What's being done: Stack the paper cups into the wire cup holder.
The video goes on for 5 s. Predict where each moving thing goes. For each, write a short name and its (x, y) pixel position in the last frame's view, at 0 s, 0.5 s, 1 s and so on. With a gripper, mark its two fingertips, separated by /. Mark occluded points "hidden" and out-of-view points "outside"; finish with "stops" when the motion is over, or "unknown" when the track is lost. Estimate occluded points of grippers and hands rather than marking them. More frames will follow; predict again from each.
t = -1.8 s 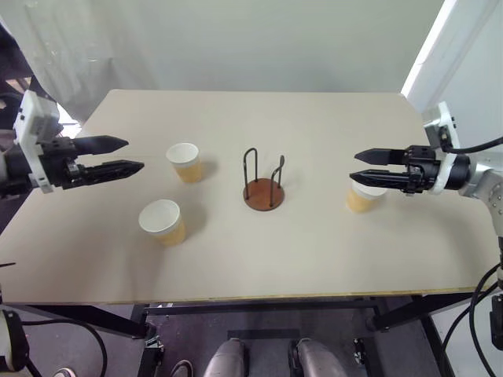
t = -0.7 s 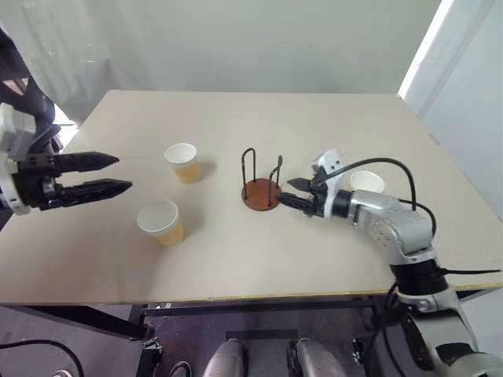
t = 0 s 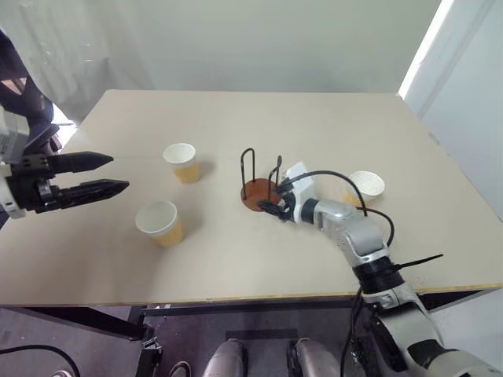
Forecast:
wire cup holder with wooden base: (262, 185) (262, 185) (256, 220) (258, 230) stops
left gripper: (114, 159)/(130, 183) (111, 157)/(128, 181) (111, 154)/(129, 179) (116, 153)/(132, 178) (117, 152)/(133, 177) (117, 151)/(133, 176) (116, 150)/(132, 174) (119, 149)/(134, 175) (147, 168)/(160, 197) (169, 183)/(181, 214) (169, 180)/(180, 213)
right gripper: (274, 189)/(256, 203) (266, 189)/(261, 195) (262, 223)/(260, 227) (264, 233)/(262, 238) (269, 231)/(264, 242) (274, 228)/(264, 245) (294, 229)/(285, 257) (353, 200)/(356, 240) (354, 192)/(354, 227) (354, 186)/(351, 216) (355, 191)/(352, 205)

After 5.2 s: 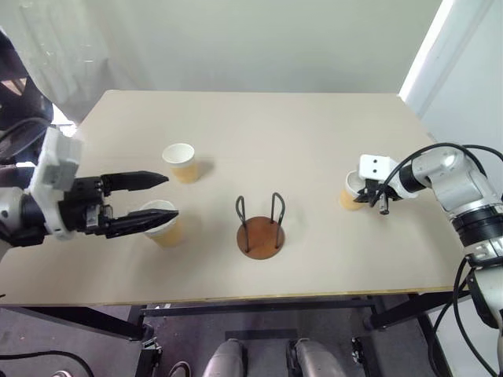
yellow paper cup: (358, 190) (353, 184) (266, 152) (255, 175) (259, 193) (256, 206) (254, 219) (254, 224) (256, 224) (258, 224) (262, 223)
yellow paper cup: (160, 223) (160, 223) (152, 224) (152, 224) (152, 224) (150, 225) (147, 225) (155, 210) (179, 172) (212, 142) (235, 166)
left gripper: (169, 179)/(179, 212) (159, 185)/(172, 218) (156, 197)/(171, 229) (155, 201)/(172, 233) (154, 204)/(171, 235) (154, 209)/(168, 241) (155, 215)/(164, 247) (163, 206)/(170, 234) (186, 179)/(193, 197) (215, 160)/(222, 169) (235, 182)/(239, 191)
right gripper: (356, 193)/(353, 200) (355, 187)/(351, 195) (281, 156)/(275, 169) (264, 179)/(259, 191) (265, 198)/(261, 209) (279, 169)/(277, 191) (294, 140)/(292, 173) (305, 129)/(304, 166) (313, 127)/(311, 163) (332, 126)/(327, 162) (350, 129)/(341, 164)

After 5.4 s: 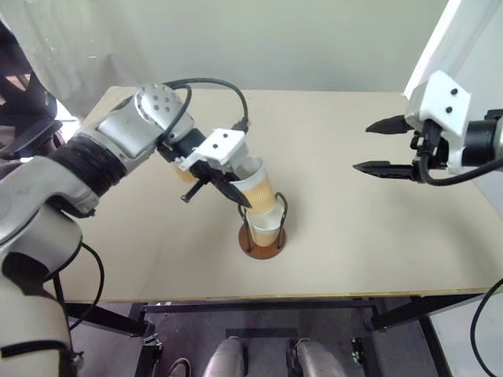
yellow paper cup: (253, 185) (263, 201) (271, 214) stops
yellow paper cup: (186, 161) (189, 160) (192, 159) (192, 159) (192, 159) (192, 159) (190, 160) (199, 148) (264, 128) (285, 165) (275, 181)
left gripper: (251, 200)/(252, 208) (263, 199)/(256, 212) (266, 185)/(250, 211) (211, 159)/(209, 186) (170, 138)/(178, 166) (187, 151)/(194, 176) (193, 163)/(196, 177) (203, 156)/(205, 162) (260, 136)/(264, 144) (279, 173)/(280, 182) (269, 188)/(268, 196)
right gripper: (365, 130)/(352, 166) (368, 133)/(354, 168) (366, 134)/(353, 170) (353, 134)/(345, 173) (343, 134)/(338, 176) (343, 136)/(338, 178) (344, 137)/(339, 178) (351, 147)/(348, 188) (362, 144)/(359, 191) (377, 142)/(370, 194) (384, 146)/(374, 199)

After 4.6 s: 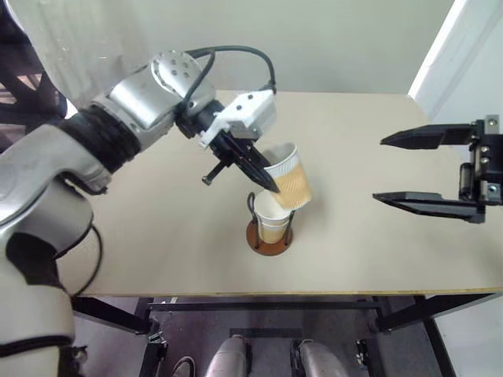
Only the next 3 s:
yellow paper cup: (285, 176) (272, 182) (276, 193) (276, 210) (269, 210) (269, 208) (262, 206)
left gripper: (279, 184)/(280, 192) (266, 188)/(266, 197) (274, 191)/(269, 204) (277, 165)/(258, 196) (217, 109)/(220, 140) (132, 150)/(152, 166) (100, 169)/(127, 179)
right gripper: (380, 142)/(372, 196) (384, 147)/(375, 200) (384, 147)/(374, 199) (385, 143)/(373, 193) (391, 123)/(373, 158) (397, 100)/(373, 122) (399, 93)/(374, 112)

